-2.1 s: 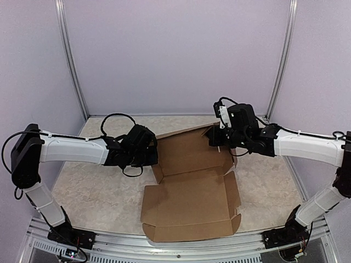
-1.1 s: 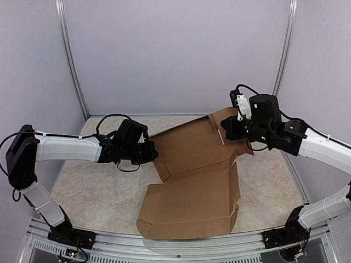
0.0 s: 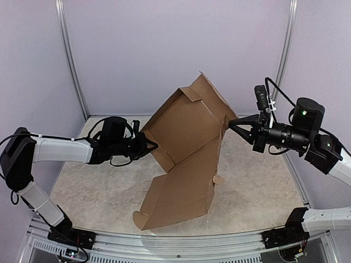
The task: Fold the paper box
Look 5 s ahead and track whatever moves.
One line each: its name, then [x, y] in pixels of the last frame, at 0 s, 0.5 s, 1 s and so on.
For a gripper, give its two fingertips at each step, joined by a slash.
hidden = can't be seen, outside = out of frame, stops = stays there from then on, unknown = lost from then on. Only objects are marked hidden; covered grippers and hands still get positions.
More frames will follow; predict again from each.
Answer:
brown cardboard box: [186, 152] [185, 142] [184, 143] [185, 145] [183, 148] [176, 147] [165, 145] [162, 146] [160, 147] [162, 147] [163, 141]
robot's left gripper: [156, 146]/[157, 146] [157, 141]/[157, 141] [157, 140]/[157, 139] [156, 139]/[157, 139] [153, 136]/[153, 136] [134, 128]/[134, 128] [117, 124]/[118, 124] [114, 124]/[115, 124] [111, 127]/[112, 127] [116, 131]/[116, 131] [122, 123]/[122, 123]
robot's right gripper: [230, 124]/[230, 124] [227, 119]/[227, 119] [218, 115]/[218, 115] [216, 123]/[216, 123] [227, 124]/[228, 124] [237, 132]/[241, 127] [214, 139]/[223, 133] [199, 144]/[207, 142] [200, 146]/[202, 145] [206, 150]/[206, 150] [203, 149]/[203, 149]

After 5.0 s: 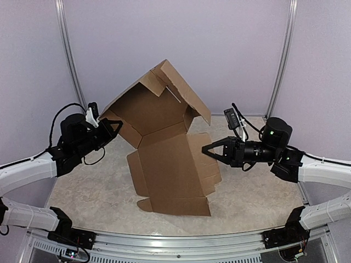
brown cardboard box: [163, 141] [167, 146] [170, 150] [171, 155] [169, 162] [166, 167] [160, 172] [166, 174] [167, 175] stops
robot's left gripper: [122, 123]/[122, 123] [125, 123]/[125, 122] [128, 126]/[128, 126] [127, 129]/[127, 129] [127, 132]/[127, 132] [125, 134]/[126, 134] [122, 136]/[123, 136] [124, 142]/[125, 142] [126, 144]/[126, 144] [126, 147]/[126, 147] [126, 148]/[126, 147]
robot's right gripper: [203, 149]/[203, 149] [202, 150]/[202, 149] [213, 144]/[216, 135] [227, 131]/[231, 117] [216, 129]/[219, 118] [203, 132]/[206, 124] [192, 147]/[196, 141] [188, 143]/[195, 139] [186, 141]/[194, 138] [187, 142]/[192, 140] [189, 140]/[192, 138]

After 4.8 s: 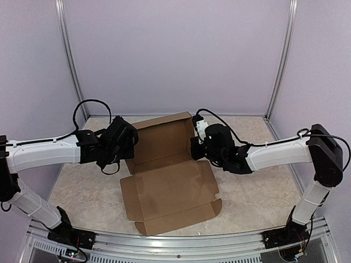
brown cardboard box: [168, 176] [169, 176] [171, 177] [172, 177] [173, 179] [173, 180] [173, 181] [174, 182] [170, 187] [173, 187] [175, 188]
robot's left gripper: [125, 147]/[126, 147] [127, 148]/[128, 148] [129, 149]/[130, 149] [129, 150]/[130, 150] [130, 153]/[138, 153] [133, 153]/[134, 153] [133, 153]/[134, 153] [136, 152]/[137, 152] [141, 152]/[141, 152] [150, 149]/[151, 149] [159, 150]/[161, 151]
robot's right gripper: [191, 140]/[191, 140] [187, 139]/[193, 136] [189, 134]/[193, 132] [191, 134]/[191, 134] [191, 135]/[191, 135] [194, 138]/[194, 138] [192, 141]/[196, 141] [188, 142]/[201, 140] [198, 150]/[215, 144] [206, 145]/[222, 132] [197, 138]/[204, 132]

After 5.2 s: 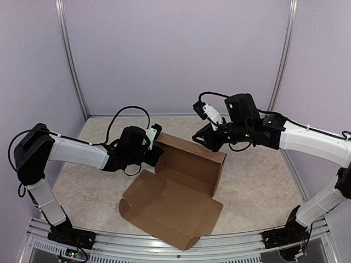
robot's left gripper: [160, 150]/[163, 152] [158, 151]/[163, 154] [158, 152]/[163, 154] [159, 155]/[164, 157] [158, 154]/[163, 156] [149, 150]/[165, 156] [154, 146]/[166, 152] [158, 151]/[165, 154] [163, 152]/[164, 152] [161, 152]/[164, 152] [152, 147]/[164, 152]
robot's right gripper: [194, 138]/[197, 135] [186, 144]/[186, 144] stops

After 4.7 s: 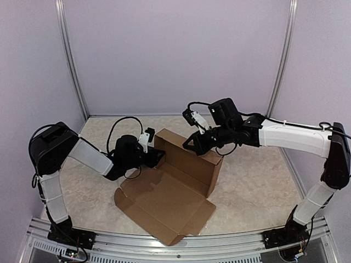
brown cardboard box: [171, 184] [171, 184] [171, 184] [171, 184] [171, 184] [170, 184] [169, 184] [184, 178] [177, 182] [178, 185] [181, 185]
robot's left gripper: [158, 150]/[164, 153] [145, 146]/[161, 152] [131, 141]/[149, 144] [120, 136]/[135, 133] [136, 145]/[153, 147] [142, 145]/[158, 148] [150, 144]/[160, 146] [157, 147]/[157, 147] [149, 149]/[149, 149] [146, 154]/[146, 154] [146, 156]/[147, 156]
robot's right gripper: [184, 146]/[184, 146] [185, 145]/[185, 145] [187, 141]/[187, 141] [188, 142]/[188, 142] [194, 143]/[194, 143] [205, 143]/[205, 143] [213, 148]/[213, 148] [220, 155]/[220, 154] [224, 153]/[231, 152] [212, 152]/[222, 150] [210, 155]/[219, 154]

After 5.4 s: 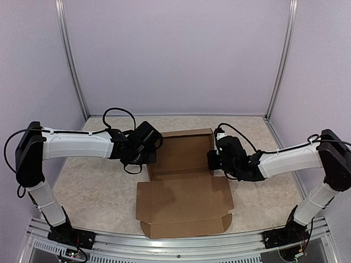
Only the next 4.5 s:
brown cardboard box: [183, 184] [183, 184] [182, 185] [182, 184] [187, 183] [202, 185] [215, 190] [213, 193] [204, 192] [193, 188]
robot's left gripper: [147, 156]/[148, 156] [147, 156]/[148, 156] [141, 159]/[156, 158] [129, 157]/[150, 157] [112, 141]/[131, 139] [115, 144]/[132, 142] [132, 155]/[149, 155] [148, 169]/[164, 170] [154, 177]/[164, 177] [155, 182]/[159, 182]
robot's right gripper: [207, 154]/[215, 154] [210, 154]/[210, 154] [209, 154]/[210, 154] [206, 153]/[206, 153] [196, 146]/[197, 146] [189, 143]/[190, 143] [197, 160]/[197, 160] [192, 168]/[192, 168] [189, 166]/[190, 161] [184, 146]/[188, 136]

